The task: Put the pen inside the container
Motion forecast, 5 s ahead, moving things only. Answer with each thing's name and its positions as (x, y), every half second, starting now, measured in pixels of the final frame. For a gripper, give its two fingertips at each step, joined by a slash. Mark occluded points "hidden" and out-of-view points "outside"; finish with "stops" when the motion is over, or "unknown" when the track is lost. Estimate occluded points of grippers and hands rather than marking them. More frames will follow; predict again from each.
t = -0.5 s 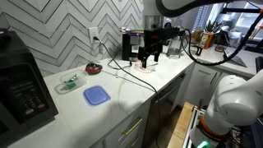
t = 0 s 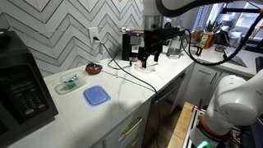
orange-red pen: (141, 65) (141, 65) (141, 65) (141, 65) (141, 65) (141, 65) (141, 65) (141, 65) (141, 65) (141, 65) (142, 59)
gripper: (156, 61)/(145, 67) (156, 58)/(144, 62) (159, 56)/(147, 56) (159, 56)/(147, 56) (150, 49)/(138, 47) (144, 52)/(134, 53) (147, 53)/(139, 55) (150, 56)/(143, 59) (148, 61)/(142, 64) (145, 65)/(141, 67) (143, 61)/(142, 62)

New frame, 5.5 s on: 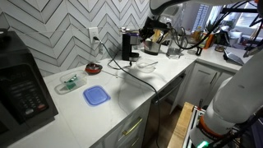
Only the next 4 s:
orange-red pen: (144, 42) (134, 45) (112, 50) (91, 55) (86, 58) (80, 60) (79, 66) (78, 71) (81, 74)
gripper: (143, 43)/(142, 42) (133, 47)/(131, 47) (124, 49)/(123, 49) (89, 54)/(87, 54) (83, 54)/(81, 54) (81, 59)/(79, 59) (78, 65)/(76, 65) (78, 70)/(75, 71) (79, 59)/(68, 61)

